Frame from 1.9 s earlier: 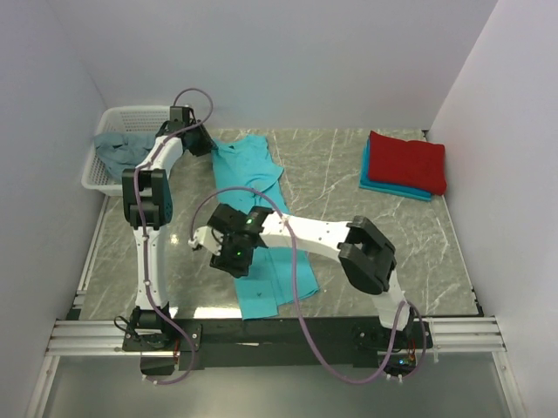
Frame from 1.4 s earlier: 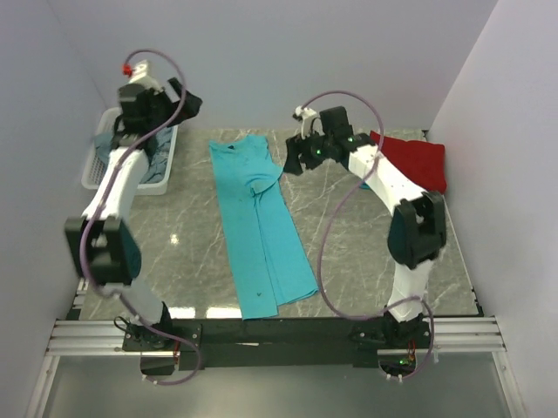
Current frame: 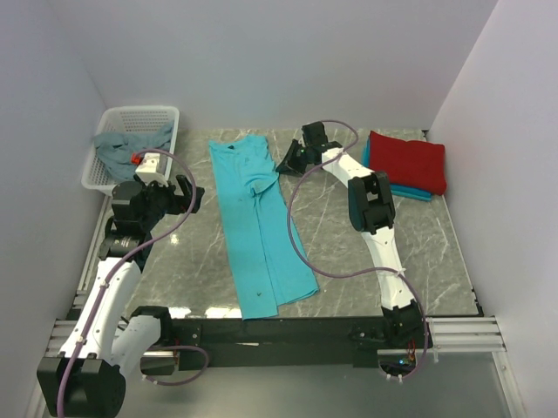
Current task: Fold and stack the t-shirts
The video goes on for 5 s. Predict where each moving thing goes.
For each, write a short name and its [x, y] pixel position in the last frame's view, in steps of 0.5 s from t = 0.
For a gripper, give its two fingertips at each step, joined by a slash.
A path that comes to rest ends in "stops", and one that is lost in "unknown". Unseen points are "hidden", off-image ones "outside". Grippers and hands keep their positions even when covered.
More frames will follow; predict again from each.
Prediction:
robot's left gripper: [176, 187]/[203, 189] [176, 187]/[203, 189] [176, 187]/[203, 189] [176, 187]/[203, 189] [176, 186]/[203, 189] [196, 189]/[219, 196] [260, 246]/[266, 277] [275, 317]/[275, 335] [246, 315]/[261, 332] [246, 310]/[260, 322] [247, 310]/[257, 317]
robot's right gripper: [277, 171]/[278, 171] [280, 170]/[280, 170] [274, 160]/[274, 160] [252, 171]/[253, 171] [230, 186]/[235, 183] [270, 172]/[271, 171] [322, 270]/[315, 250] [330, 278]/[323, 258] [325, 291]/[316, 272] stops

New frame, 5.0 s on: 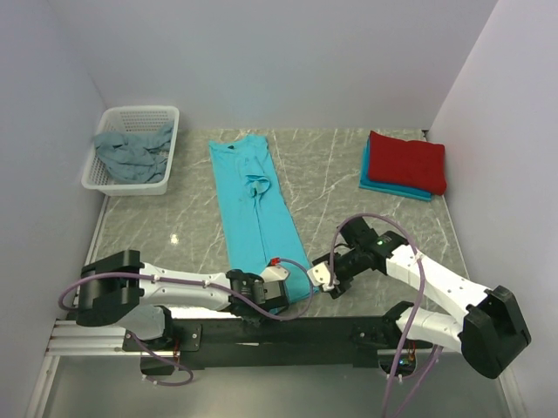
turquoise t-shirt: [261, 226] [261, 226] [261, 226] [260, 226] [260, 226] [258, 221] [256, 207] [253, 195] stops
robot's left gripper: [248, 310]/[257, 317] [252, 313]/[254, 314] [253, 313]/[253, 313] [252, 313]/[252, 313] [254, 313]/[254, 313] [254, 308]/[254, 308] [247, 254]/[248, 254] [231, 200]/[231, 200] [223, 189]/[231, 189] [204, 168]/[223, 176] [241, 237]/[245, 254]
robot's right gripper: [321, 291]/[312, 275] [318, 294]/[308, 278] [313, 295]/[303, 280] [307, 299]/[297, 286] [309, 299]/[301, 289] [304, 290]/[304, 290] [293, 238]/[293, 238] [272, 190]/[272, 190] [269, 185]/[271, 175] [288, 181]/[292, 163] [299, 236]/[292, 216]

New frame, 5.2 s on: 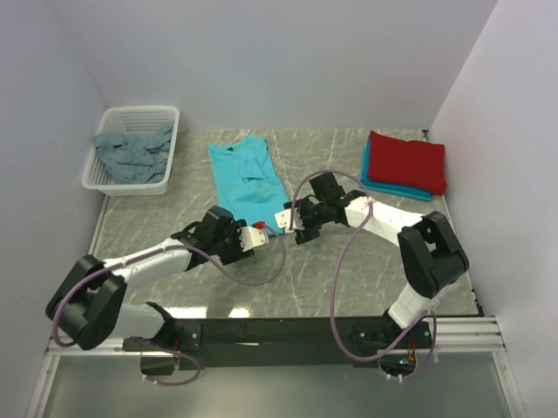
turquoise t-shirt: [252, 192] [251, 191] [250, 191] [248, 192] [246, 194] [244, 194] [246, 196] [248, 198] [256, 208] [272, 226] [277, 222]
robot's left gripper: [237, 237]/[241, 253] [233, 232]/[237, 243] [231, 238]/[231, 238] [233, 238]/[233, 239] [227, 241]/[227, 241] [225, 243]/[225, 243] [230, 243]/[230, 243] [235, 245]/[235, 245] [243, 252]/[243, 252] [258, 281]/[258, 282] [252, 244]/[252, 244]
robot's right gripper: [295, 236]/[288, 216] [288, 231]/[281, 213] [285, 232]/[278, 215] [287, 241]/[280, 223] [283, 236]/[278, 224] [278, 230]/[278, 230] [284, 237]/[279, 228] [282, 231]/[282, 231] [297, 251]/[297, 251] [317, 277]/[317, 277] [307, 224]/[307, 224]

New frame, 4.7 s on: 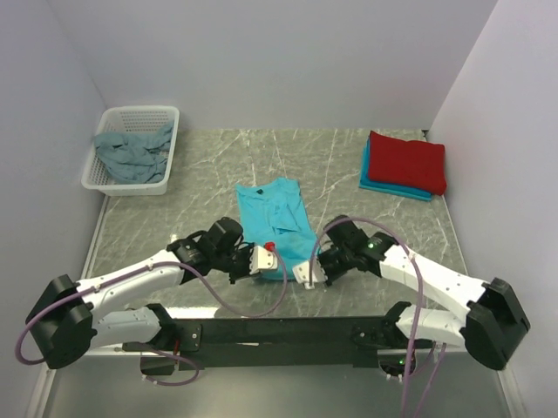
turquoise t-shirt: [277, 231] [277, 215] [274, 205] [272, 202] stops
robot's left gripper: [260, 273]/[260, 274] [249, 209]/[249, 209] [240, 190]/[241, 190] [239, 186]/[239, 186] [238, 181]/[238, 181] [219, 143]/[240, 153] [255, 193]/[259, 192] [264, 218]/[267, 218] [257, 221]/[261, 220] [252, 205]/[258, 204] [269, 215]/[274, 214]
robot's right gripper: [317, 268]/[317, 268] [299, 198]/[299, 198] [288, 173]/[288, 173] [287, 171]/[287, 171] [286, 168]/[286, 168] [289, 165]/[297, 156] [279, 203]/[279, 203] [281, 212]/[281, 212] [288, 210]/[288, 210] [303, 191]/[317, 190] [285, 184]/[303, 182]

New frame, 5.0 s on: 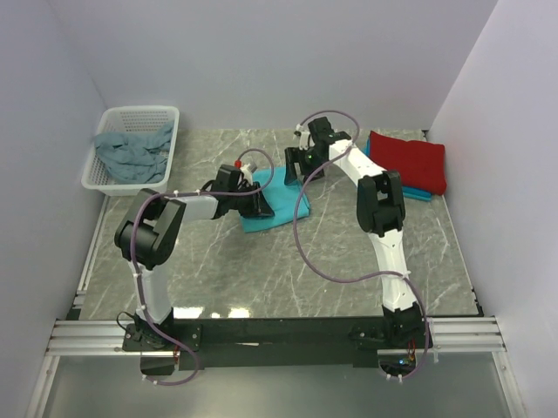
turquoise t-shirt: [275, 199] [281, 195] [302, 185] [327, 174] [347, 164] [364, 155] [373, 146] [377, 141] [380, 140] [384, 141] [387, 145]
robot's left gripper: [269, 215]/[274, 214] [270, 214]/[274, 213] [256, 198]/[265, 198] [218, 201]/[234, 205] [216, 215]/[231, 220] stops
robot's right gripper: [285, 184]/[303, 182] [279, 190]/[286, 190] [303, 182]/[303, 182] [339, 161]/[339, 161] [358, 145]/[358, 144] [373, 137]/[373, 137] [381, 126]/[381, 126] [387, 121]/[387, 121] [392, 121]/[392, 121] [402, 122]/[403, 122] [403, 126]/[403, 126]

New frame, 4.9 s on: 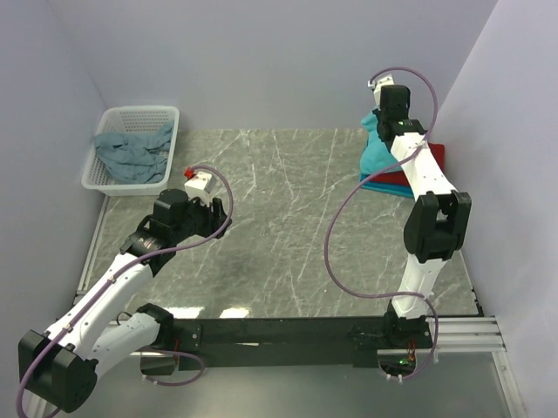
turquoise t-shirt: [386, 145] [388, 146] [392, 150] [397, 152] [401, 154] [404, 156] stops
robot's right gripper: [402, 126]/[403, 126] [405, 125]/[405, 125] [408, 132]/[421, 126] [412, 137]/[429, 131] [394, 138]/[395, 138] [390, 172]/[390, 172] [405, 145]/[408, 144] [420, 175]/[421, 174] [425, 166]/[428, 164] [410, 167]/[412, 164] [412, 164]/[415, 161]

